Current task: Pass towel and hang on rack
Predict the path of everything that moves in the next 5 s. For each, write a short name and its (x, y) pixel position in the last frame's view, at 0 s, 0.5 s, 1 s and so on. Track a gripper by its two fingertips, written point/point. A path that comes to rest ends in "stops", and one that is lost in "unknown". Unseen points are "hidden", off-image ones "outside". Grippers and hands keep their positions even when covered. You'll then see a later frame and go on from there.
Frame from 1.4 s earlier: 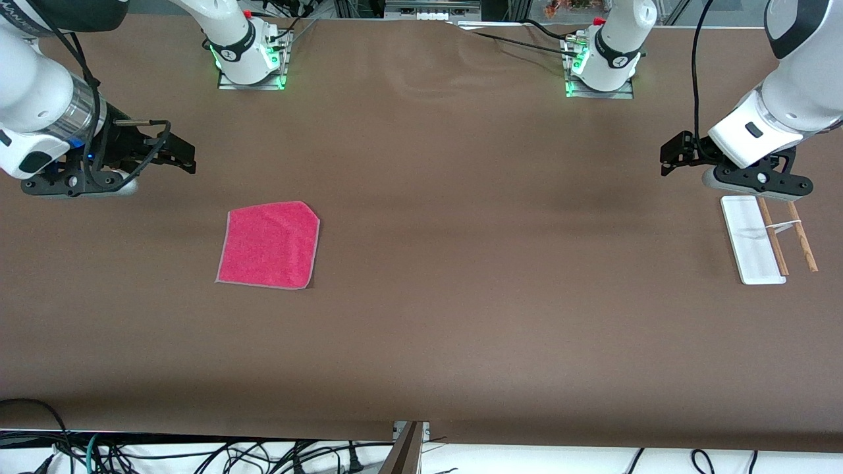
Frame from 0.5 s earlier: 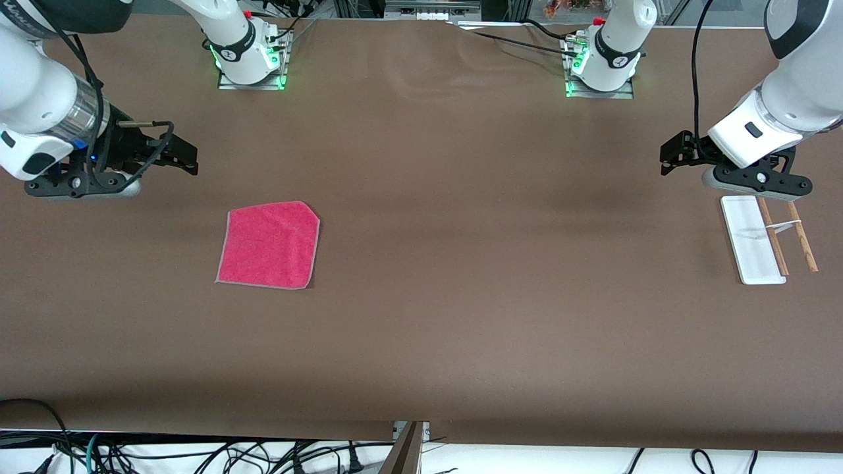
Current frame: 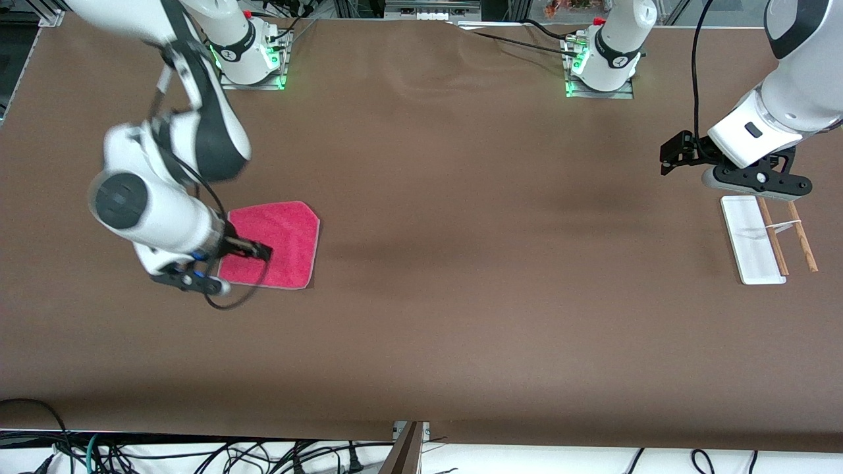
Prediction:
pink and grey towel: (269, 245) (269, 245) (269, 245) (269, 245) (273, 245) (288, 245) (331, 233) (374, 222) (426, 211) (471, 203) (496, 190)
robot's left gripper: (663, 169)/(713, 178) (663, 169)/(713, 178) (663, 169)/(713, 178) (663, 169)/(713, 178) (664, 170)/(714, 178) (664, 170)/(714, 178) (664, 170)/(714, 178) (658, 166)/(707, 176) (600, 161)/(640, 176) (558, 178)/(592, 201) (533, 186)/(549, 224)
robot's right gripper: (225, 247)/(265, 257) (278, 273)/(307, 291) (290, 276)/(317, 294) (295, 281)/(313, 293) (304, 285)/(309, 288) (312, 273)/(313, 273) (328, 241)/(329, 241) (365, 206)/(365, 206) (417, 186)/(417, 187) (469, 173)/(470, 174) (508, 150)/(509, 151)

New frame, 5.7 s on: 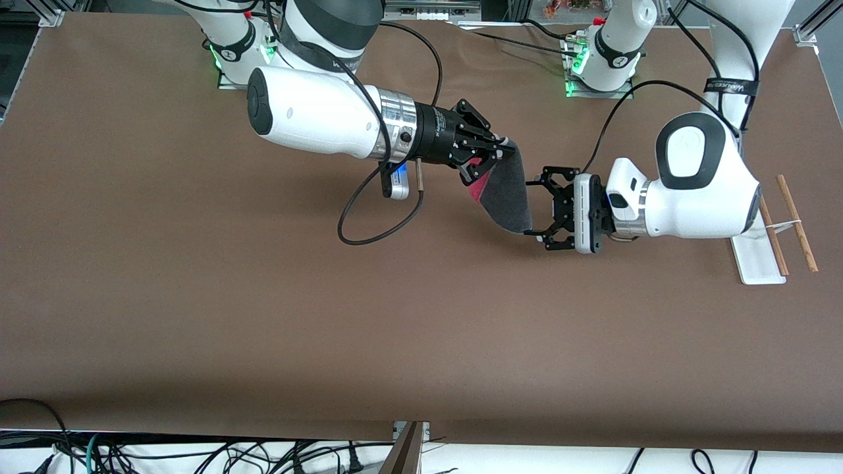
pink and grey towel: (502, 188) (500, 188) (499, 187) (509, 200) (538, 235) (603, 246) (668, 245) (730, 241) (785, 238) stops
robot's left gripper: (522, 186)/(524, 231) (510, 200)/(508, 226) (507, 212)/(507, 214) (511, 214)/(511, 215) (538, 218)/(537, 219) (605, 227)/(605, 228) (723, 234)/(723, 235) (801, 228)/(802, 229) (835, 216)/(836, 217) (824, 221)/(825, 223) (815, 210)/(826, 233)
robot's right gripper: (511, 151)/(511, 152) (511, 151)/(511, 152) (511, 152)/(511, 153) (499, 144)/(505, 178) (458, 147)/(462, 203) (389, 152)/(394, 208) (276, 137)/(289, 180) (177, 127)/(200, 149) (142, 145)/(182, 157) (128, 180)/(175, 184) (117, 185)/(166, 188)

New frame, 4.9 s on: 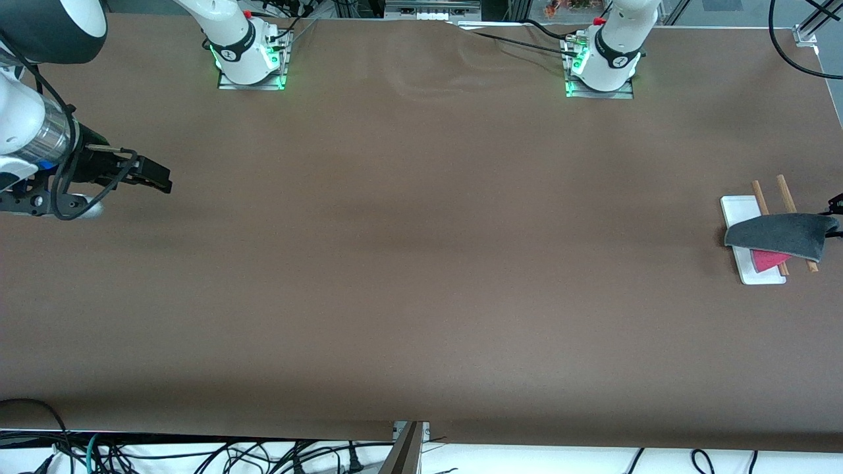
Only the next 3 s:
robot's left gripper: (814, 213)/(823, 231) (842, 203)/outside outside (741, 195)/(780, 225) (654, 186)/(702, 203) (668, 189)/(722, 194) (661, 174)/(710, 177)
robot's right gripper: (118, 185)/(167, 188) (113, 179)/(164, 178) (113, 172)/(164, 168) (117, 173)/(168, 169) stops

